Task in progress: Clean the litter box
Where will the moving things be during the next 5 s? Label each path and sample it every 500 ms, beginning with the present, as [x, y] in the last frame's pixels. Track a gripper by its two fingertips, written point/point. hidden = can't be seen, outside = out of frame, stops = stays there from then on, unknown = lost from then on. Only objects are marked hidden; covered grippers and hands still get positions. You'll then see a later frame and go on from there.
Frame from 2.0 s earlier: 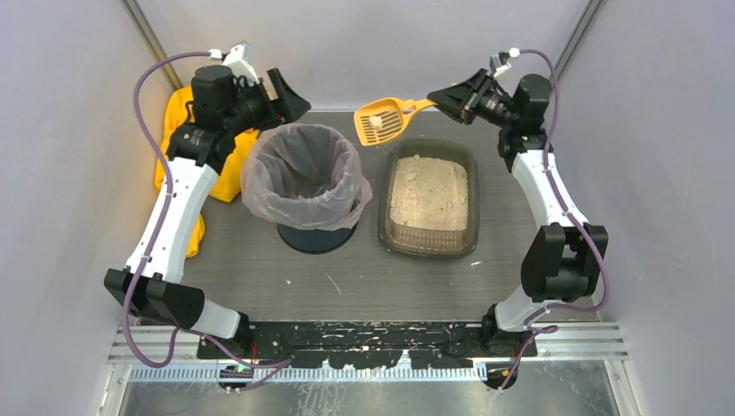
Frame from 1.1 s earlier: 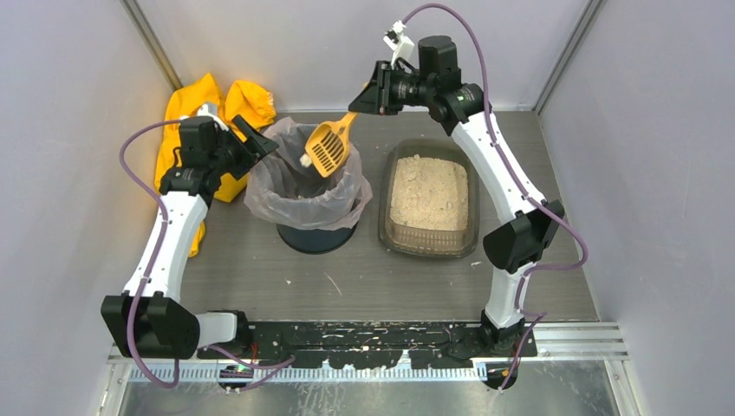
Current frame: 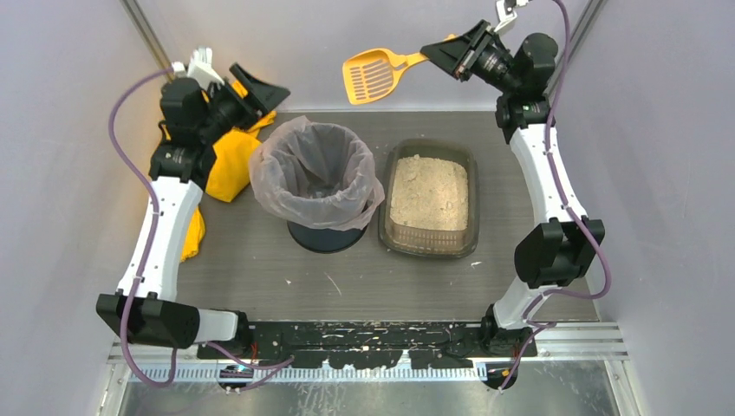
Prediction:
orange slotted litter scoop: [381, 72] [370, 92] [367, 91] [365, 90] [364, 88] [369, 88] [412, 81] [451, 150] [441, 158] [430, 164] [425, 168]
robot's left gripper: [272, 105]/[288, 91] [319, 98]/[332, 86] [349, 101]/[353, 94] [361, 99]/[361, 98] [360, 93]/[361, 92] [367, 98]/[374, 91] [328, 95]/[345, 85] [299, 93]/[322, 82] [302, 103]/[326, 92] [299, 108]/[323, 97] [300, 115]/[324, 103]
robot's right gripper: [420, 50]/[421, 52] [412, 63]/[412, 64] [407, 61]/[407, 62] [405, 61]/[405, 62] [404, 54]/[404, 55] [407, 50]/[408, 51] [467, 38]/[469, 41] [472, 122]/[477, 125] [451, 138]/[456, 139] [442, 137]/[447, 139] [438, 147]/[443, 149]

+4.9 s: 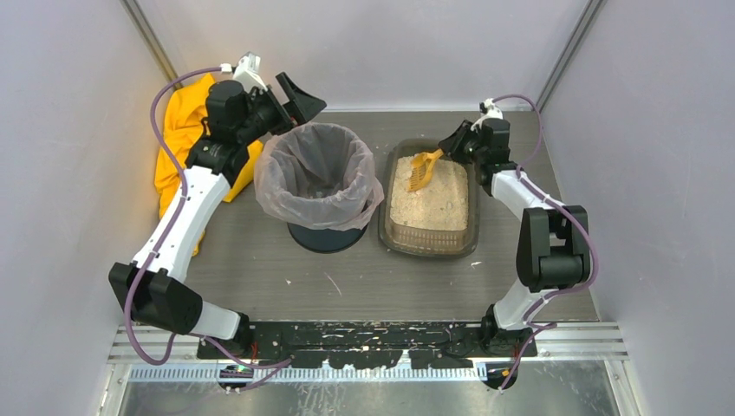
orange slotted litter scoop: [425, 167] [426, 174] [432, 175] [438, 170] [445, 165] [455, 147] [448, 135] [442, 128] [447, 121] [398, 123] [351, 135]
beige litter clump: [410, 176] [409, 178] [412, 175] [416, 168] [422, 160] [433, 139] [427, 129] [422, 125] [432, 122] [389, 132] [343, 152]
robot's left gripper: [300, 113]/[324, 102] [301, 121]/[324, 109] [303, 119]/[325, 107] [304, 118]/[326, 106] [311, 116]/[332, 105] [315, 103]/[337, 93] [321, 105]/[341, 94] [321, 105]/[343, 94] [316, 110]/[339, 101] [311, 120]/[335, 112] [301, 118]/[326, 110]
robot's right gripper: [439, 145]/[444, 147] [434, 158]/[438, 160] [456, 159]/[459, 163] [471, 159]/[473, 163] [480, 159]/[481, 162] [495, 144]/[494, 147] [491, 131]/[489, 134] [488, 122]/[486, 125] [491, 119]/[489, 122] [458, 110]/[457, 113] [383, 110]/[385, 112]

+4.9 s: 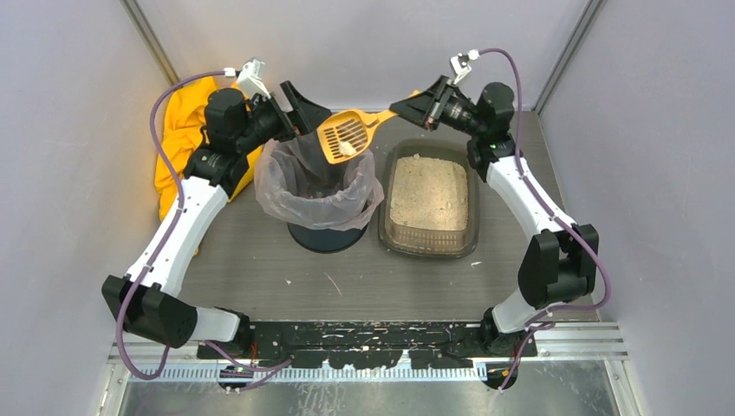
orange slotted litter scoop: [354, 131] [334, 158] [363, 117] [377, 92] [380, 86] [377, 91] [376, 91] [380, 90] [396, 85] [440, 116] [460, 165]
beige litter clump: [346, 147] [325, 185] hidden hidden hidden hidden hidden hidden hidden hidden hidden
robot's left gripper: [304, 118]/[329, 110] [298, 117]/[323, 109] [303, 113]/[326, 105] [327, 107]/[341, 98] [352, 103]/[366, 96] [369, 98]/[369, 98] [369, 98]/[370, 97] [372, 99]/[372, 99] [363, 109]/[376, 101] [324, 108]/[343, 101] [325, 113]/[345, 104]
robot's right gripper: [392, 106]/[393, 108] [349, 128]/[354, 127] [372, 100]/[376, 99] [423, 66]/[425, 68] [422, 64]/[424, 66] [420, 73]/[421, 75] [419, 73]/[421, 75] [410, 77]/[411, 78] [411, 77]/[413, 78] [478, 93]/[482, 96] [479, 149]/[485, 150]

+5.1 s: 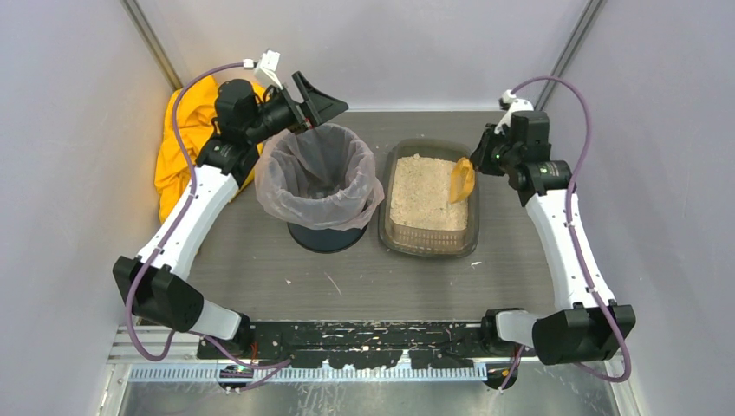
orange slotted litter scoop: [463, 178] [464, 197] [458, 197] [451, 192] [442, 180] [435, 176] [427, 187] [421, 193] [422, 191] [428, 185] [434, 171]
beige litter clump: hidden hidden hidden hidden [410, 199] [410, 199] [407, 199] [406, 199] [405, 194] [408, 185] [412, 168]
robot's right gripper: [472, 158]/[478, 159] [466, 178]/[472, 178] [455, 175]/[461, 174] [447, 167]/[452, 168] [449, 153]/[454, 154] [445, 153]/[450, 154] [438, 167]/[442, 168] [430, 173]/[434, 175] [444, 173]/[447, 176] [444, 169]/[446, 172] [461, 161]/[463, 165]

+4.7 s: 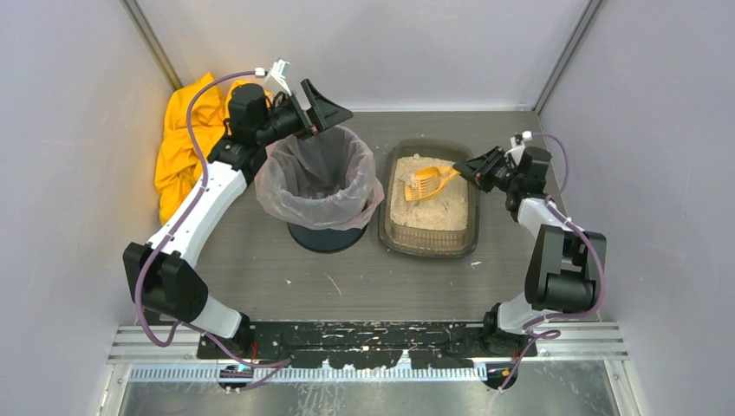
orange slotted litter scoop: [432, 182] [436, 162] [441, 130] [447, 111] [452, 117] [450, 121] [419, 127] [367, 140] [349, 150] [349, 139] [393, 128]
beige litter clump: [411, 180] [413, 158] [416, 125] [428, 112] [440, 125] [440, 130] [413, 138] [366, 153] [340, 174] hidden hidden
robot's left gripper: [332, 122]/[350, 112] [332, 122]/[351, 113] [332, 121]/[350, 112] [331, 114]/[349, 105] [330, 114]/[349, 105] [330, 114]/[349, 104] [329, 113]/[347, 103] [306, 103]/[328, 95] stops
robot's right gripper: [455, 166]/[456, 169] [463, 153]/[464, 156] [475, 112]/[474, 115] [483, 102]/[481, 104] [483, 112]/[481, 116] [485, 120]/[483, 124] [454, 100]/[453, 104] [388, 109]/[390, 112] [358, 121]/[362, 120] [350, 120]/[355, 118] [443, 69]/[445, 71]

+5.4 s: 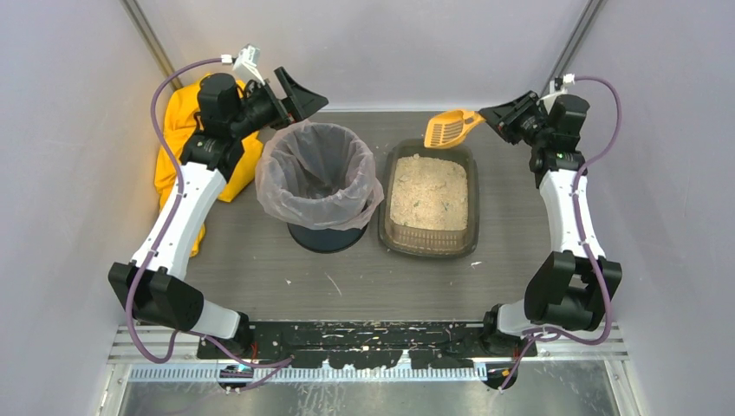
orange slotted litter scoop: [455, 128] [442, 169] [437, 173] [426, 171] [418, 171] [425, 175] [438, 177] [444, 167] [452, 152] stops
beige litter clump: hidden hidden hidden hidden hidden [414, 180] [417, 180] [423, 165] [431, 146] [436, 140] [439, 142]
robot's right gripper: [480, 111]/[483, 115] [461, 149]/[465, 151] [452, 148]/[456, 150] [432, 152]/[436, 153] [424, 150]/[428, 152] [430, 159]/[433, 161] [456, 159]/[459, 163] [469, 157]/[470, 161] [484, 139]/[482, 142] stops

